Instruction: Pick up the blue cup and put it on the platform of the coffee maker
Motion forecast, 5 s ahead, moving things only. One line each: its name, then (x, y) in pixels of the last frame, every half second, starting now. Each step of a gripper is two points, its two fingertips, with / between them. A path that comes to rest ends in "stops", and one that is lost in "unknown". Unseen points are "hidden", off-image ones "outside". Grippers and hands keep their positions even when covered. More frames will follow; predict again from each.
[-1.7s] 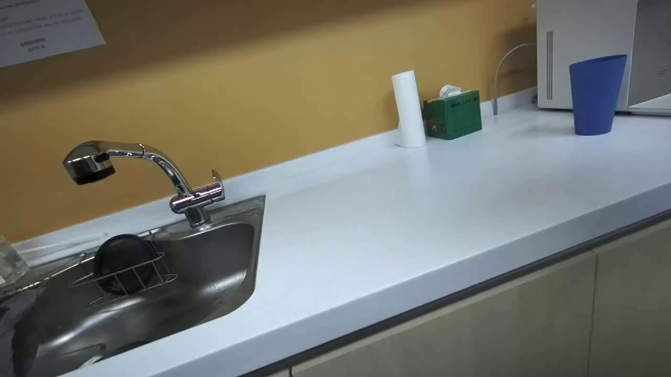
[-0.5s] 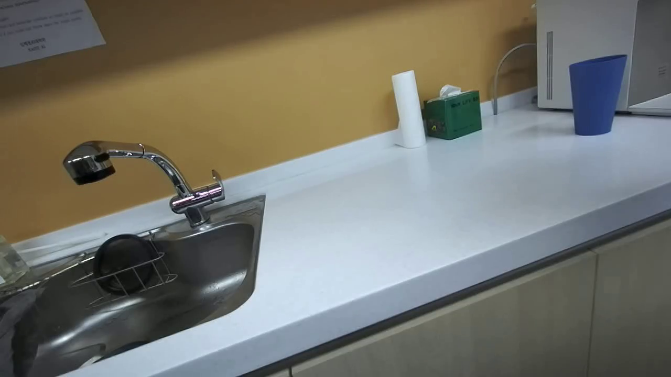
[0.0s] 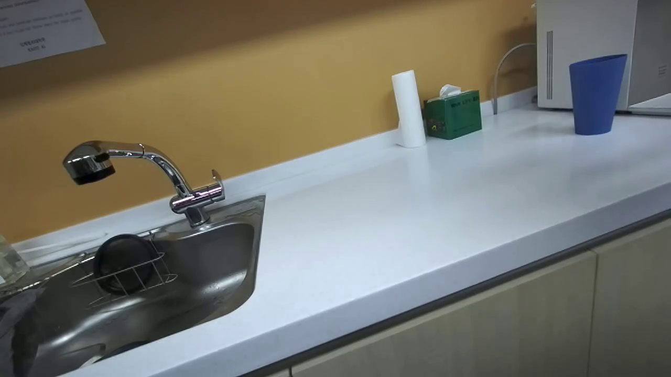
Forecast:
black robot gripper: outside outside outside (635, 55)/(670, 41) (630, 48)/(670, 34) (626, 59)/(670, 43) (608, 70)/(660, 53) (594, 80)/(649, 62) (597, 78)/(652, 60) (584, 78)/(637, 64) (576, 86)/(627, 73)

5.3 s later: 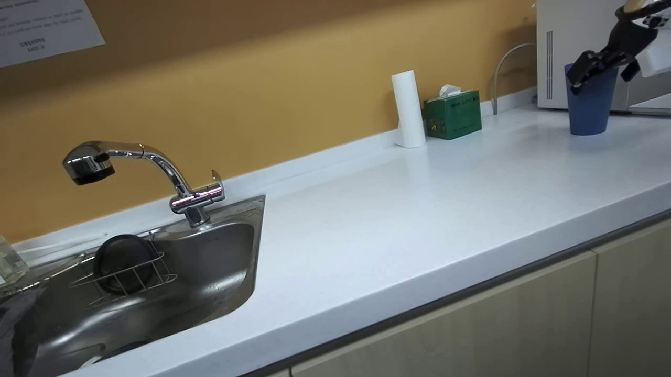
blue plastic cup: (589, 96) (583, 97) (576, 95) hidden hidden hidden hidden hidden hidden hidden hidden
black robot gripper: (575, 91)/(625, 79) (567, 108)/(608, 96) (562, 106)/(594, 95) outside outside outside outside outside outside outside outside

